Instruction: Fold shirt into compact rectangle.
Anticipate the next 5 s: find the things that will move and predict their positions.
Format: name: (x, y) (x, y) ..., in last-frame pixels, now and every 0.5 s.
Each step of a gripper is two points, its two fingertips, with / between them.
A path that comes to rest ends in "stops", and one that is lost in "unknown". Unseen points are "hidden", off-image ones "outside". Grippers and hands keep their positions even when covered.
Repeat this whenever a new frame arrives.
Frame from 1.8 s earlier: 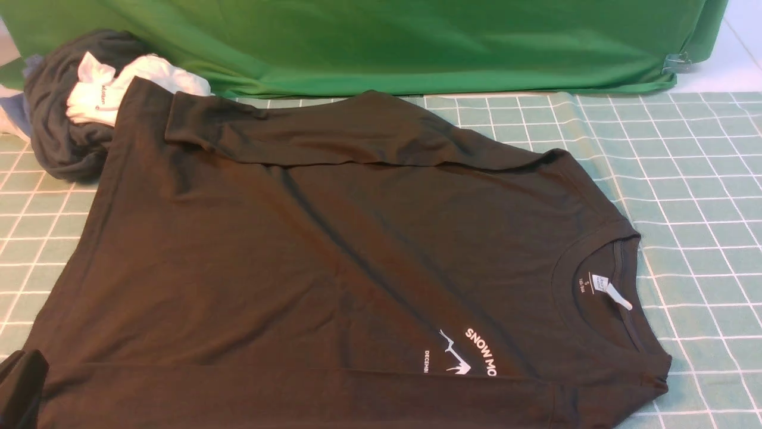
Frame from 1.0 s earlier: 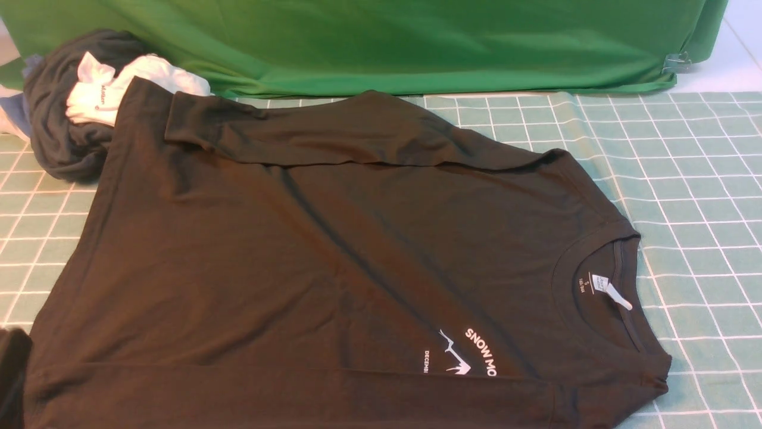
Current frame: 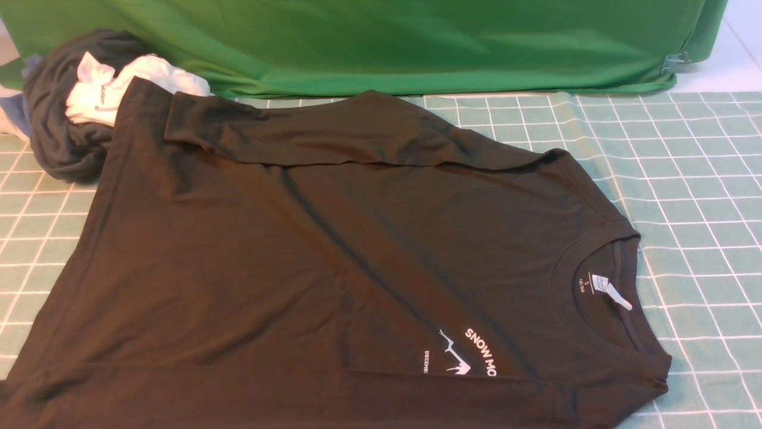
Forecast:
robot's left gripper: outside (75, 359)/(77, 359) (84, 346)/(85, 346) outside outside/(11, 372) outside/(24, 401) outside (77, 261)/(78, 261) (71, 144)/(73, 144) (108, 193)/(112, 194) (98, 145)/(141, 144)
robot's right gripper: outside outside (747, 277)/(749, 276) (595, 373)/(596, 371) (574, 354)/(576, 350) (571, 349)/(574, 344) (567, 340)/(571, 334) (636, 268)/(642, 264) (677, 265)/(684, 261) stops

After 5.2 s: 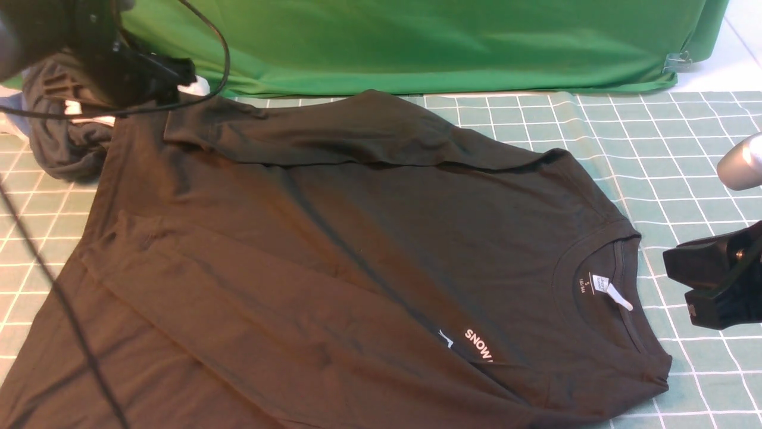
robot's left gripper: (127, 112)/(167, 107) (164, 130)/(198, 124) (184, 134)/(185, 134) (154, 107)/(156, 107) (122, 189)/(124, 189) (116, 292)/(118, 292) (56, 353)/(109, 347) outside/(59, 414) outside outside outside
robot's right gripper: (673, 266)/(682, 261) (673, 266)/(682, 261) (673, 267)/(683, 261) (693, 246)/(704, 241) (723, 203)/(725, 202) (716, 200)/(718, 199) (715, 201)/(718, 200) (715, 201)/(719, 199) (714, 199)/(719, 197) (712, 194)/(719, 191) (674, 233)/(679, 228)

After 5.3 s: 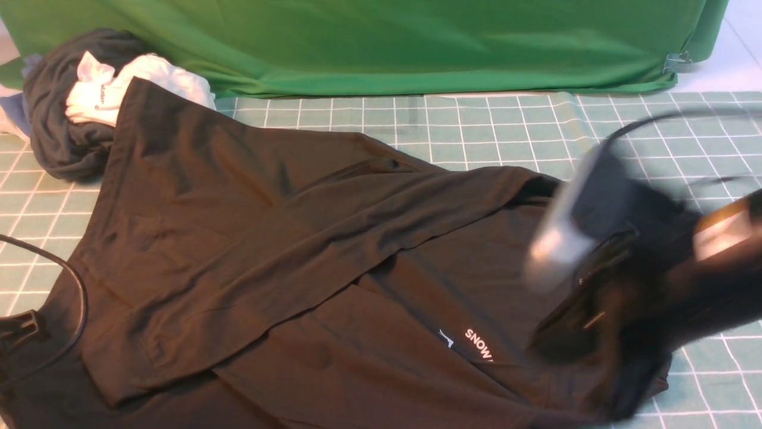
dark long-sleeve shirt: (318, 296) (318, 296) (318, 296) (339, 307) (346, 311) (347, 313) (349, 315) (349, 315) (345, 306) (339, 296) (339, 296)
robot's left gripper: outside outside (2, 371)/(2, 371) outside outside outside outside outside (35, 362)/(35, 362) (32, 323)/(32, 323) outside
robot's right gripper: (543, 353)/(545, 346) outside outside/(450, 422) outside/(475, 428) outside (487, 420)/(487, 416) (468, 404)/(468, 400) (466, 402)/(466, 398) (470, 399)/(470, 395) (490, 314)/(490, 310) (482, 316)/(483, 313)

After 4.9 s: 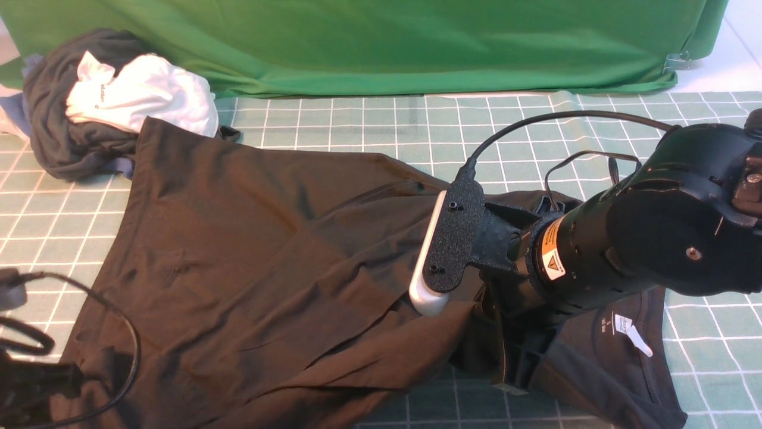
dark long-sleeve shirt: (339, 296) (339, 296) (342, 287) (345, 279) (350, 259) (355, 238) (358, 221) stops
robot's left gripper: outside outside outside (30, 326)/(32, 325) (62, 232)/(63, 232) (90, 155)/(90, 155) (120, 104)/(120, 104) (138, 103)/(145, 100) (134, 105)/(152, 99) (327, 180)/(327, 180) (347, 165)/(347, 165)
robot's right gripper: (484, 318)/(485, 315) (480, 316)/(481, 312) (479, 315)/(480, 311) (481, 308)/(482, 305) (465, 223)/(466, 219) (495, 173)/(496, 170) (479, 121)/(480, 119) (463, 150)/(474, 128) (494, 113)/(502, 104) (510, 113)/(510, 113) (509, 115)/(510, 114)

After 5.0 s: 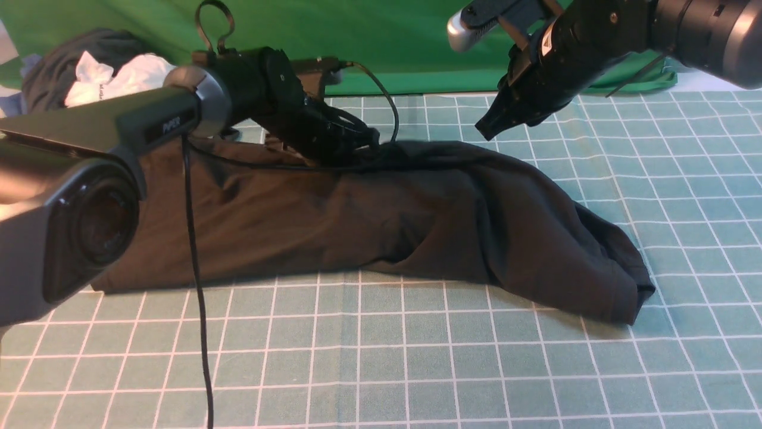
dark long-sleeve shirt: (363, 222) (363, 221) (363, 220) (363, 219) (368, 217) (378, 215) (386, 220) (392, 225) (392, 225) (391, 225) (365, 237)
robot's left gripper: (347, 165)/(347, 165) (302, 93)/(303, 93) (243, 199)/(244, 199) (241, 251)/(242, 251) (241, 251)/(242, 251) (242, 253)/(243, 253) (241, 250)/(241, 250) (151, 232)/(152, 231) (107, 238)/(151, 234) (135, 278)/(169, 274) (104, 274)/(111, 274)
robot's right gripper: (509, 115)/(510, 114) (550, 148)/(551, 147) (638, 240)/(648, 237) (584, 265)/(615, 257) (610, 238)/(615, 236) (649, 208)/(653, 206) (667, 213)/(670, 210) (672, 219)/(704, 201) (711, 213)/(745, 202) (714, 207)/(749, 196) (704, 269)/(753, 256)

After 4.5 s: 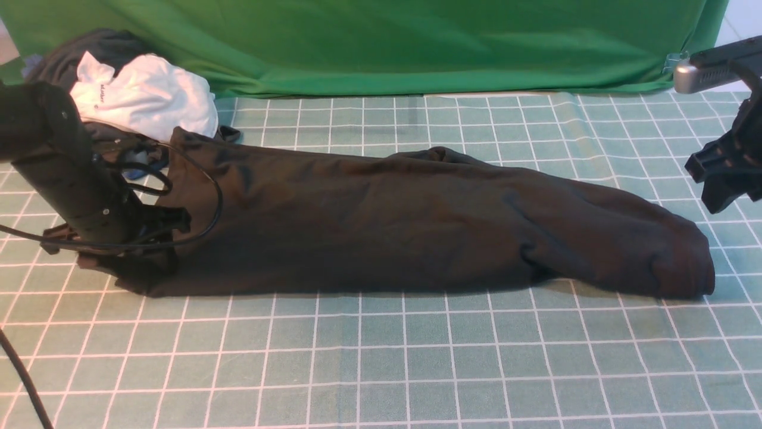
dark long-sleeve shirt: (391, 225) (365, 237) (359, 240) (362, 254) (366, 266) (366, 269) (366, 269) (366, 269) (367, 268) (371, 266) (382, 265)
robot's left gripper: (135, 278)/(169, 274) (104, 274)/(111, 274) (99, 266)/(106, 267) (93, 278)/(100, 278) (51, 281)/(78, 281) (85, 230)/(137, 227) (194, 247)/(194, 247) (194, 248)/(195, 248) (204, 248)/(205, 248) (209, 248)/(210, 248) (208, 254)/(209, 254)
robot's right gripper: (714, 207)/(749, 196) (704, 269)/(753, 256) (640, 299)/(679, 289) (711, 310)/(715, 309) (706, 309)/(750, 301) (634, 230)/(671, 216) (611, 254)/(615, 252) (634, 234)/(635, 234) (613, 270)/(628, 261) (636, 240)/(637, 240) (650, 240)/(656, 237)

